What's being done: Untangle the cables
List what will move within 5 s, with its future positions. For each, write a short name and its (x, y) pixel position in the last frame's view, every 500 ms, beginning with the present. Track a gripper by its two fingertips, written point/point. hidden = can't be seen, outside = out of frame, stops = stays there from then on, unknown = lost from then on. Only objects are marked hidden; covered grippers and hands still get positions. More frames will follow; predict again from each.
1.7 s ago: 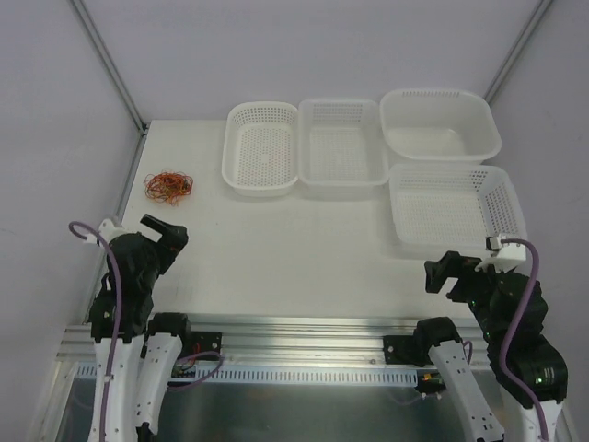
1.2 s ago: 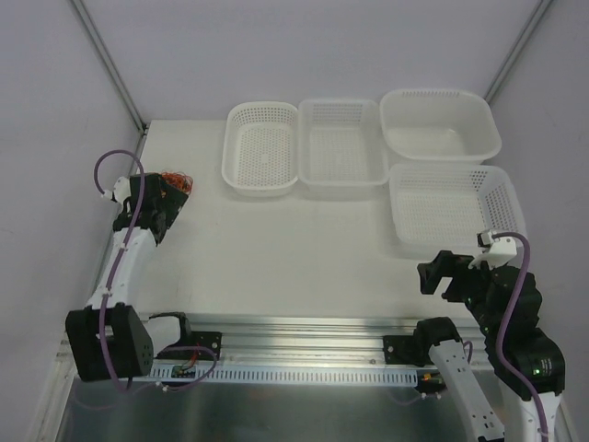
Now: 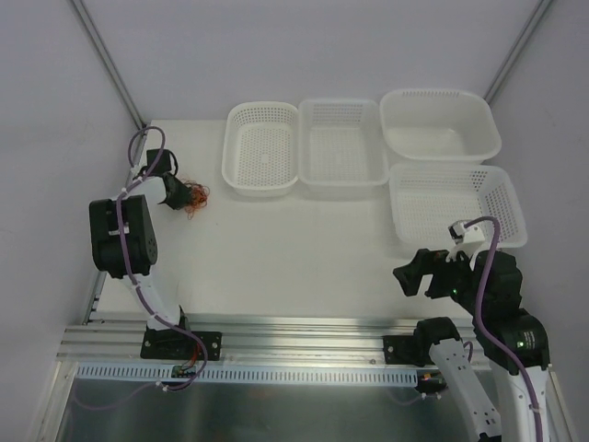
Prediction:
tangled bundle of thin cables: (191, 196) (231, 227) (268, 257) (305, 288) (306, 288) (306, 288) (299, 280) (288, 266) (267, 257) (247, 250) (236, 246)
thin red cable: (191, 196) (231, 227) (268, 257) (305, 288) (306, 288) (306, 288) (299, 280) (288, 266) (267, 257) (247, 250) (236, 246)
robot's left gripper: (189, 202)/(191, 201) (264, 249)/(266, 249) (296, 293)/(300, 294) (279, 285)/(298, 287) (283, 287)/(301, 287) (287, 293)/(302, 293) (290, 289)/(296, 289) (285, 274)/(288, 273) (246, 261)/(250, 260) (215, 247)/(221, 245) (212, 241)/(229, 240)
robot's right gripper: (396, 270)/(427, 266) (373, 281)/(398, 279) (346, 282)/(371, 276) (330, 270)/(348, 264) (305, 265)/(317, 257) (306, 259)/(306, 258) (319, 238)/(319, 238) (380, 206)/(380, 206) (458, 181)/(458, 181) (491, 185)/(491, 185) (395, 241)/(408, 238)

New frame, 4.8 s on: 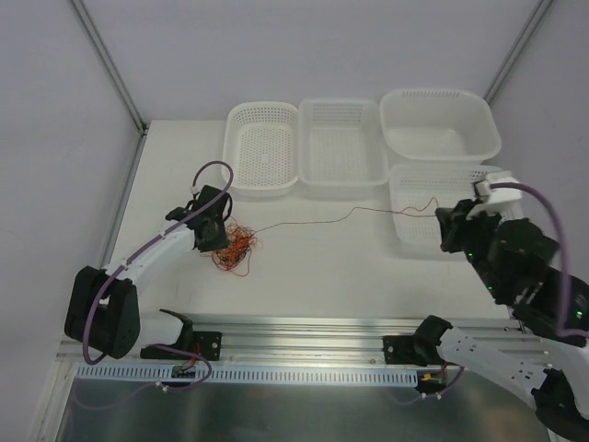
tangled bundle of thin cables: (235, 246) (237, 246) (237, 246) (237, 246) (239, 245) (245, 247) (252, 250) (254, 247) (245, 237) (231, 223) (219, 221)
thin red cable: (235, 246) (237, 246) (237, 246) (237, 246) (239, 245) (245, 247) (252, 250) (254, 247) (245, 237) (231, 223) (219, 221)
robot's left gripper: (214, 247)/(221, 246) (204, 238)/(235, 237) (200, 243)/(231, 241) (202, 248)/(231, 241) (203, 259)/(231, 248) (210, 267)/(235, 250) (227, 262)/(248, 248) (234, 252)/(236, 251) (220, 245)/(221, 245) (204, 223)/(205, 222) (190, 222)/(192, 221)
robot's right gripper: (439, 208)/(439, 208) (361, 257)/(387, 245) (296, 243)/(309, 219) (270, 237)/(275, 214) (269, 242)/(271, 231) (280, 252)/(280, 252) (274, 262)/(274, 262) (281, 261)/(281, 261) (330, 223)/(330, 223) (375, 188)/(375, 188) (387, 182)/(387, 182)

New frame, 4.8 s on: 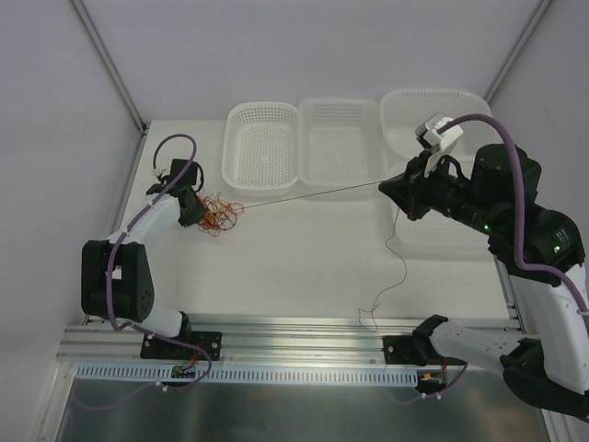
tangled bundle of thin cables: (219, 215) (218, 230) (238, 249) (242, 253) (244, 253) (251, 256) (268, 263) (269, 262) (268, 258) stops
thin red cable: (219, 215) (218, 230) (238, 249) (242, 253) (244, 253) (251, 256) (268, 263) (269, 262) (268, 258) stops
robot's left gripper: (193, 221)/(194, 221) (194, 225)/(195, 225) (220, 241)/(222, 241) (226, 242)/(228, 242) (228, 244)/(230, 244) (228, 244)/(230, 244) (217, 244)/(241, 236) (241, 280)/(261, 267) (244, 277)/(259, 266) (251, 261)/(252, 260) (249, 258)/(250, 258)
robot's right gripper: (383, 183)/(383, 183) (378, 210)/(378, 210) (325, 255)/(343, 236) (277, 263)/(287, 245) (258, 261)/(264, 245) (266, 265)/(266, 265) (268, 260)/(268, 260) (273, 260)/(273, 260) (270, 260)/(270, 260) (272, 266)/(273, 265) (276, 270)/(276, 270)

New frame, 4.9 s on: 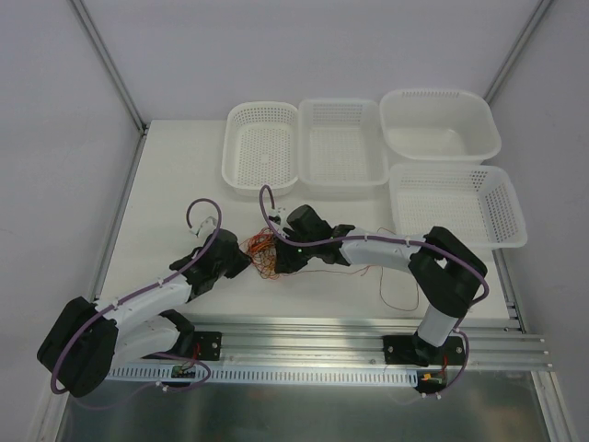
tangled bundle of thin cables: (267, 254) (260, 256) (253, 237) (240, 239) (285, 254) (290, 261) (289, 261) (289, 262) (291, 255) (293, 249) (304, 253)
thin red cable: (267, 254) (260, 256) (253, 237) (240, 239) (285, 254) (290, 261) (289, 261) (290, 259) (297, 249) (303, 239) (310, 246)
robot's left gripper: (250, 259)/(251, 258) (234, 252)/(235, 251) (210, 233)/(211, 233) (194, 239)/(195, 239) (231, 254)/(233, 254) (241, 264)/(242, 264) (240, 264)/(241, 264) (233, 264)/(235, 264) (227, 242)/(228, 242) (207, 253)/(222, 245) (243, 252)/(267, 250)
robot's right gripper: (275, 271)/(276, 270) (291, 263)/(291, 263) (339, 233)/(339, 233) (362, 225)/(362, 225) (347, 250)/(365, 242) (306, 247)/(324, 233) (299, 269)/(306, 251) (308, 244)/(308, 244) (360, 196)/(360, 196) (351, 205)/(351, 205) (333, 211)/(333, 211)

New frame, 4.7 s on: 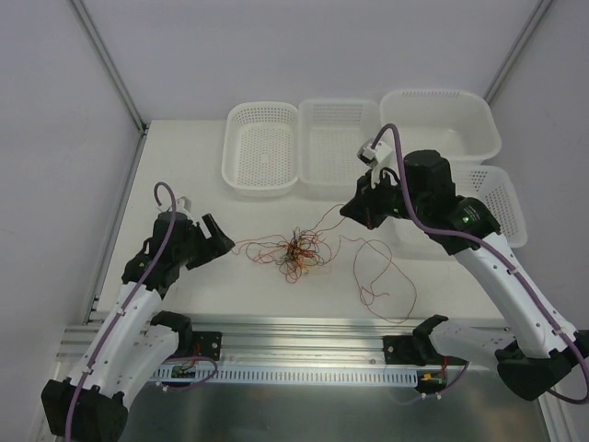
tangled bundle of thin cables: (299, 251) (308, 255) (299, 254) (262, 246) (226, 239) (185, 237) (180, 237) (200, 236) (205, 236) stops
thin red cable: (306, 243) (313, 247) (319, 245) (322, 234) (326, 223) (358, 204) (403, 194) (417, 207) (421, 217) (423, 224) (423, 225)
robot's left gripper: (210, 253)/(233, 243) (266, 250)/(289, 251) (291, 252)/(309, 254) (293, 249)/(294, 249) (214, 241)/(215, 241) (166, 233)/(167, 233) (153, 239)/(155, 238) (189, 239)/(191, 238) stops
robot's right gripper: (341, 210)/(341, 210) (330, 212)/(330, 212) (329, 216)/(329, 216) (347, 220)/(347, 220) (409, 207)/(409, 207) (436, 171)/(436, 171) (472, 141)/(472, 141) (522, 121)/(522, 121) (457, 183)/(480, 195) (381, 218)/(407, 227) (364, 231)/(383, 244)

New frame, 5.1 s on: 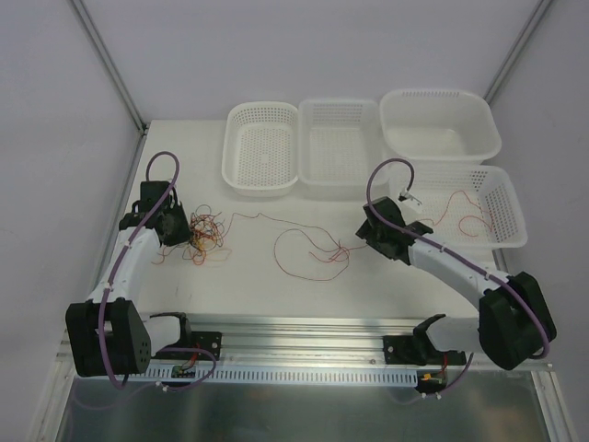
tangled bundle of thin cables: (205, 236) (205, 236) (205, 236) (206, 236) (221, 238) (245, 244) (270, 254) (277, 249) (284, 244) (292, 241) (302, 245)
thin red cable: (423, 225) (420, 220) (439, 206) (452, 209) (460, 217) (466, 220) stops
robot's left gripper: (189, 237)/(191, 237) (189, 237)/(191, 237) (189, 238)/(191, 237) (190, 238)/(191, 237) (196, 238)/(197, 238) (235, 250)/(236, 249) (258, 255)/(260, 255) (259, 251)/(260, 251) (253, 243)/(254, 242) (213, 242)/(214, 241) (169, 234)/(170, 233)
robot's right gripper: (364, 232)/(381, 244) (375, 215)/(375, 215) (433, 161)/(433, 161) (471, 161)/(471, 161) (439, 185)/(467, 205) (323, 219)/(349, 218) (279, 245)/(297, 239) (297, 244)/(297, 244) (350, 232)/(350, 232) (371, 230)/(371, 230) (384, 236)/(385, 236)

